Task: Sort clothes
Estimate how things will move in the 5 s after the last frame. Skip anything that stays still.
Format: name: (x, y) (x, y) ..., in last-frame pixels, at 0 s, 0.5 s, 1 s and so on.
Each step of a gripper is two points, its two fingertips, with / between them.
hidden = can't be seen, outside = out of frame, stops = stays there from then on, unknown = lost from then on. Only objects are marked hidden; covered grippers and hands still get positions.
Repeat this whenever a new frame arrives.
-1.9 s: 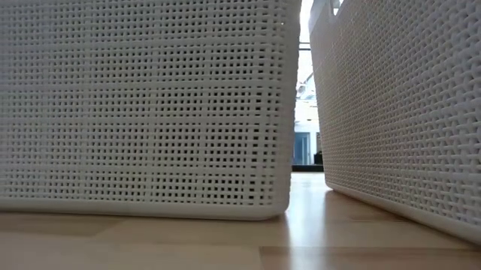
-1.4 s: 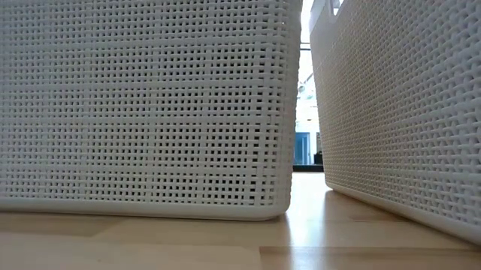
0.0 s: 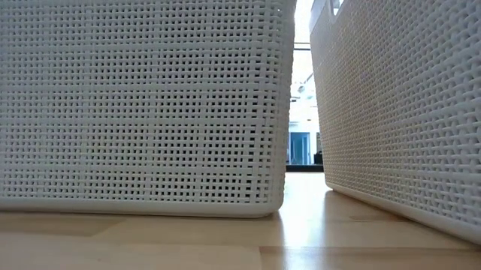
white woven plastic basket: (124, 100) (124, 100) (124, 100) (124, 100) (123, 100) (125, 99) (131, 97) (116, 95) (100, 92) stops

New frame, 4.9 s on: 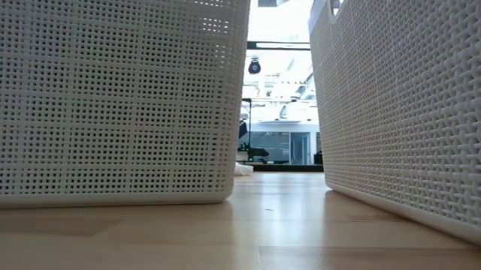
white garment: (234, 169) (234, 169) (234, 169) (240, 167) (251, 141) (262, 103) hidden hidden hidden hidden hidden

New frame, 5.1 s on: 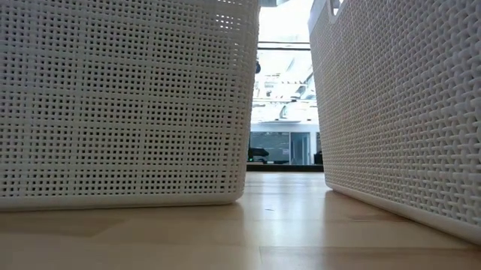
white woven plastic basket: (110, 92) (113, 92) (117, 92) (124, 96) (133, 99) (149, 103) (166, 107) (176, 110) (167, 111) (132, 116) (128, 116)
left gripper: outside outside outside outside (57, 80)/(62, 79) (99, 56)/(104, 55) (142, 31)/(146, 30) (205, 35)/(209, 33) (273, 76)/(276, 73) (241, 85)/(244, 83) (227, 53)/(230, 51)

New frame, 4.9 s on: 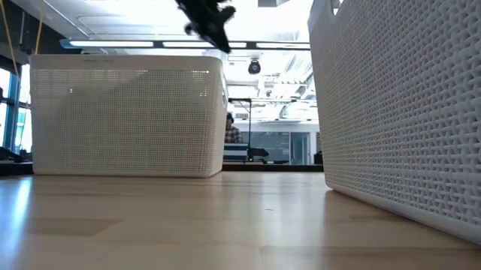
white woven plastic basket: (421, 106) (421, 106) (407, 110) (387, 104) (374, 99) (377, 108) (371, 118) stops
left gripper: (227, 53)/(230, 51) outside (163, 15)/(167, 12) (163, 16)/(166, 13) (161, 14)/(165, 11) (159, 9)/(162, 6) (158, 9)/(162, 6) (158, 11)/(162, 7) (92, 86)/(98, 83) (101, 84)/(107, 81) (116, 82)/(120, 78)
right gripper: outside outside outside outside outside (391, 76)/(386, 75) (383, 67)/(379, 66) (397, 74)/(393, 72) (403, 96)/(399, 94) (397, 105)/(393, 104) (391, 98)/(387, 97)

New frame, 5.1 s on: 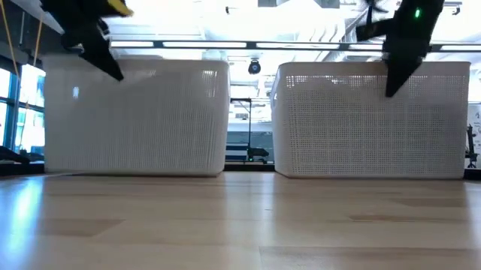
left gripper: (119, 81)/(123, 77) outside outside outside (93, 3)/(95, 0) (96, 25)/(97, 20) (99, 47)/(100, 41) (103, 52)/(104, 46) (106, 55)/(107, 49) stops
right gripper: (390, 97)/(386, 95) outside outside outside (423, 2)/(422, 0) (418, 16)/(417, 12) (410, 35)/(409, 29) (394, 53)/(394, 48) (384, 66)/(383, 61) stops

